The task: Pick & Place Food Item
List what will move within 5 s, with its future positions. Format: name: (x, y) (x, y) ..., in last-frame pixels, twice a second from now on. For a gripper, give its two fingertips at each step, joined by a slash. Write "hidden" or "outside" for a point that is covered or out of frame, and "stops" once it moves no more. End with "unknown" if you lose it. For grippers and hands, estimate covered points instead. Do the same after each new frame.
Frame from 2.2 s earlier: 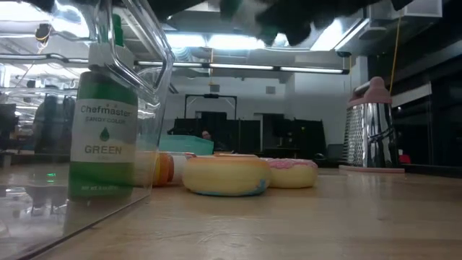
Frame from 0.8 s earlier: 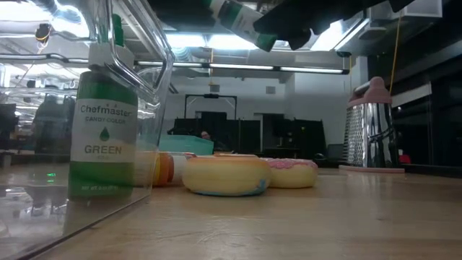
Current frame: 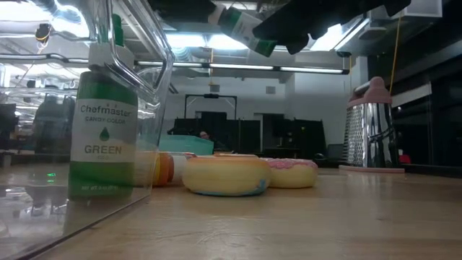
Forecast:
green candy color bottle: (240, 27) (241, 26) (241, 25) (240, 26) (239, 30) (238, 40) (211, 64) (170, 27) (113, 4) (46, 0) hidden
robot's left gripper: (218, 20)/(216, 12) (219, 20)/(218, 12) (222, 21)/(219, 11) (223, 24)/(221, 15) (222, 23)/(221, 16) (218, 31)/(217, 28) (203, 53)/(200, 50) (148, 27)/(140, 19) outside outside outside
robot's right gripper: (255, 34)/(252, 40) (255, 34)/(252, 40) (255, 34)/(252, 40) (255, 33)/(252, 40) (255, 34)/(252, 40) (254, 34)/(250, 44) outside outside outside outside outside

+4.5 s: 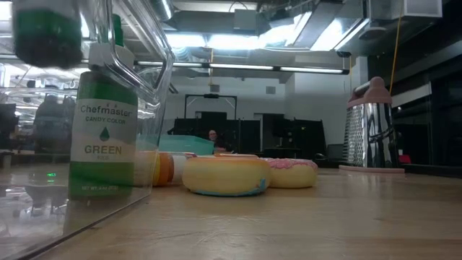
green candy color bottle: (105, 119) (100, 118) (95, 118) (90, 117) stops
toy donut with pink icing: (285, 173) (285, 173) (285, 173) (285, 173) (285, 173) (285, 173) (285, 173) (285, 173) (285, 173) (288, 173) (295, 174)
robot's left gripper: outside outside outside outside outside outside outside outside outside (153, 76)/(160, 70) (160, 141)/(168, 138)
robot's right gripper: outside outside outside outside outside outside outside outside outside outside outside/(256, 4)

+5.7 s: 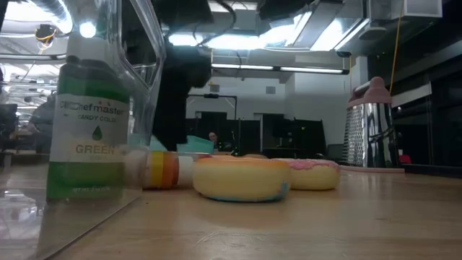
green candy color bottle: (90, 117) (90, 117) (142, 122) (175, 124) (178, 119) stops
clear plastic bin: (71, 121) (71, 121) (93, 123) (107, 123) stops
yellow candy color bottle: hidden hidden hidden (36, 129) (61, 126) (65, 126) stops
robot's left gripper: (173, 153)/(182, 147) (152, 149)/(158, 142) (155, 165)/(162, 161) (153, 180)/(159, 181) (151, 177)/(156, 178) (159, 151)/(163, 150) (174, 111)/(177, 108) outside outside outside outside
robot's right gripper: (260, 14)/(258, 20) (260, 13)/(257, 20) (260, 11)/(257, 18) (260, 11)/(257, 19) (260, 11)/(257, 19) (260, 11)/(257, 18) (257, 8)/(255, 15) outside outside outside outside

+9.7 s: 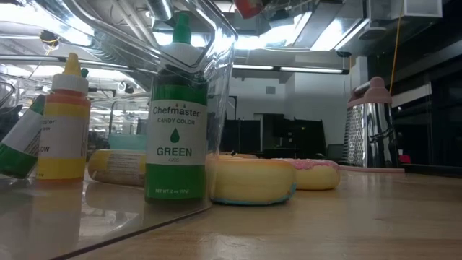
red candy color bottle: (240, 0) (241, 0) (240, 7) (239, 14) (238, 21) (238, 20) (236, 20) (230, 16) (210, 2) (167, 3) hidden
robot's left gripper: outside outside (198, 4)/outside outside (221, 4)/outside (230, 7)/outside (229, 6)/(230, 0) (218, 2)/outside outside outside outside
robot's right gripper: outside outside (231, 34)/(227, 41) (231, 33)/(227, 40) (229, 30)/(224, 37) (229, 28)/(224, 35) (229, 28)/(225, 35) (229, 22)/(221, 35) outside/(216, 10) outside outside

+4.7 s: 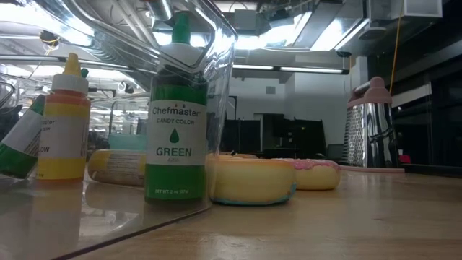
robot's left gripper: outside outside outside outside outside outside outside outside (97, 50)/(96, 50) (109, 33)/(108, 32) (95, 48)/(72, 33)

